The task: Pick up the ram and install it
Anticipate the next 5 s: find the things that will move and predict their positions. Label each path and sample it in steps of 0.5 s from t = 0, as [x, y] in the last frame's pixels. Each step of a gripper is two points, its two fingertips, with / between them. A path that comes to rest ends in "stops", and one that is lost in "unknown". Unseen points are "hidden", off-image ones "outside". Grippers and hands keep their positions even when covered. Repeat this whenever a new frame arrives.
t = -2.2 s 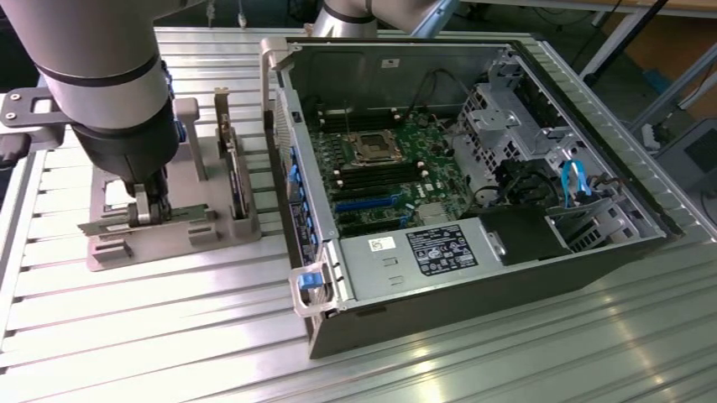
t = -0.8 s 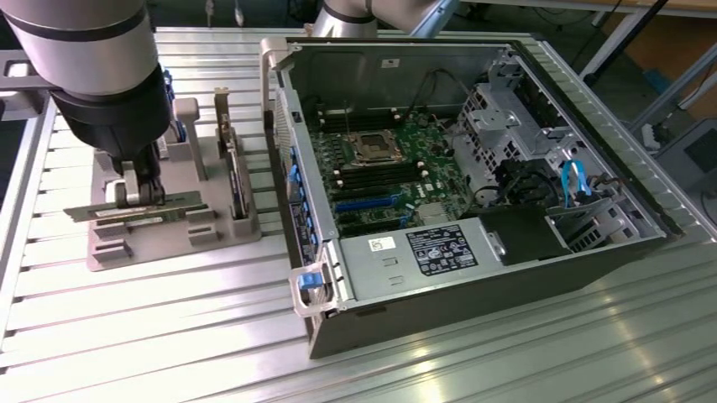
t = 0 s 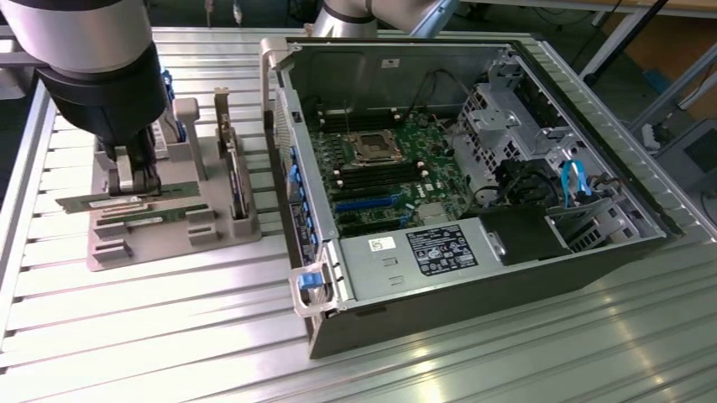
green RAM stick: [129, 197] [126, 192] [122, 186] [119, 181] [116, 176] [112, 168] [107, 160] [102, 152] [100, 149] [103, 147] [110, 147]
black robot gripper: [136, 198]/[136, 190] [133, 192]/[133, 184] [131, 186]/[131, 178] [128, 180]/[128, 172] [126, 174]/[126, 166] [123, 166]/[123, 158] [119, 157]/[119, 149] [115, 149]/[115, 141] [114, 146]/[114, 138] [117, 144]/[117, 136] [123, 143]/[123, 135]

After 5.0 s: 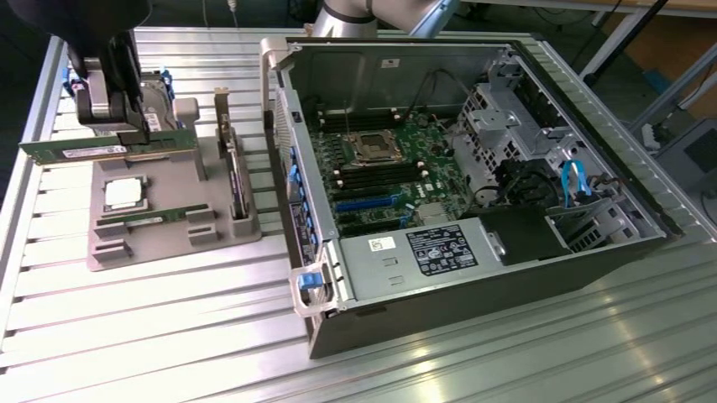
green RAM stick: [110, 147] [124, 145] [142, 145] [156, 144] [171, 143] [192, 141] [212, 140] [233, 138] [253, 137] [279, 135] [305, 133]
black robot gripper: [123, 143]/[123, 135] [138, 142]/[138, 134] [156, 141]/[156, 133] [172, 140]/[171, 132] [189, 139]/[188, 131] [211, 137]/[210, 129] [234, 136]/[232, 128] [256, 135]/[255, 127] [278, 133]/[277, 125] [303, 132]/[301, 124] [327, 130]/[326, 123]

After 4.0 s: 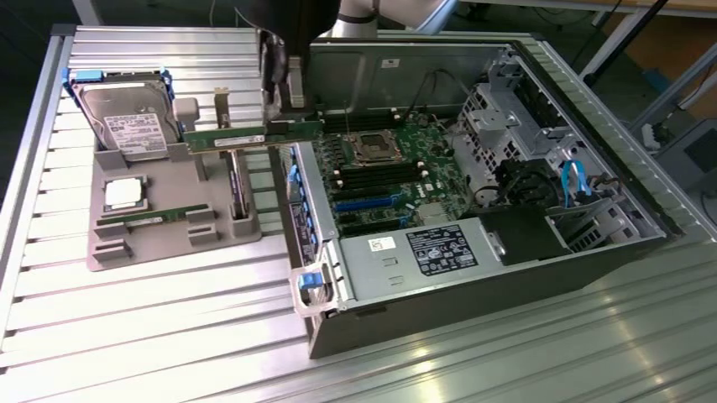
green RAM stick: [253, 137] [279, 135] [305, 133] [331, 131] [355, 130] [370, 128] [383, 127] [394, 126] [403, 126] [409, 125] [414, 124]
black robot gripper: [278, 133]/[277, 125] [303, 132]/[301, 124] [327, 130]/[326, 123] [352, 129]/[350, 122] [375, 127]/[373, 121] [389, 126]/[387, 119] [402, 125]/[399, 118] [413, 124]/[411, 117] [423, 123]/[420, 117] [429, 123]/[427, 116] [434, 121]/[432, 115]

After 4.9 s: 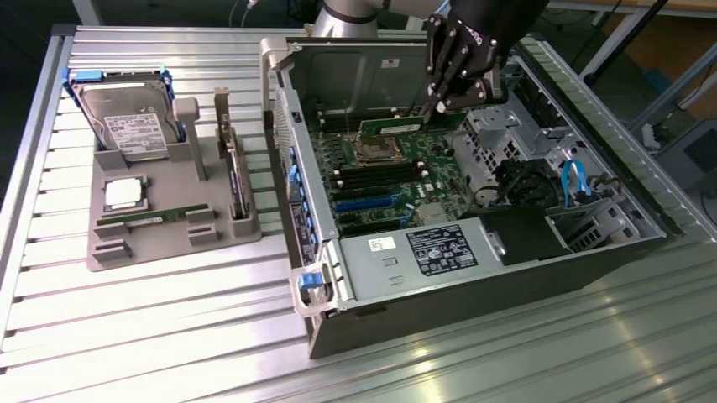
green RAM stick: [413, 124] [415, 122] [417, 120] [419, 117] [420, 114] [417, 109] [414, 104] [413, 100] [411, 98] stops
black robot gripper: [434, 122]/[431, 115] [435, 119]/[433, 113] [437, 117]/[435, 110] [439, 114]/[437, 107] [440, 111]/[437, 104] [437, 106]/[435, 99] [435, 101]/[432, 94] [433, 97]/[430, 90] [431, 95]/[429, 88] [429, 92]/[427, 86] [427, 90]/[425, 83]

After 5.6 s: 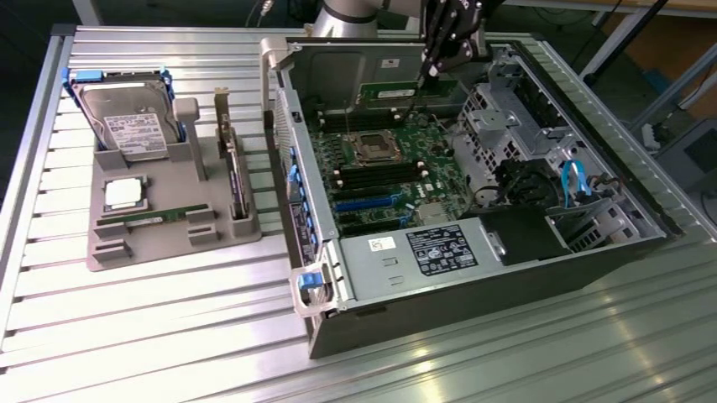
green RAM stick: [408, 92] [405, 97] [404, 101] [402, 105] [401, 107] [401, 109] [400, 111] [399, 112] [397, 119] [396, 124] [394, 129]
black robot gripper: [427, 88]/[425, 82] [424, 93]/[422, 87] [423, 98]/[420, 91] [421, 102]/[419, 95] [420, 104]/[418, 97] [420, 105]/[417, 99] [419, 107]/[417, 101] [418, 109]/[416, 102] [415, 115]/[413, 109] [413, 121]/[411, 114] [411, 126]/[408, 119]

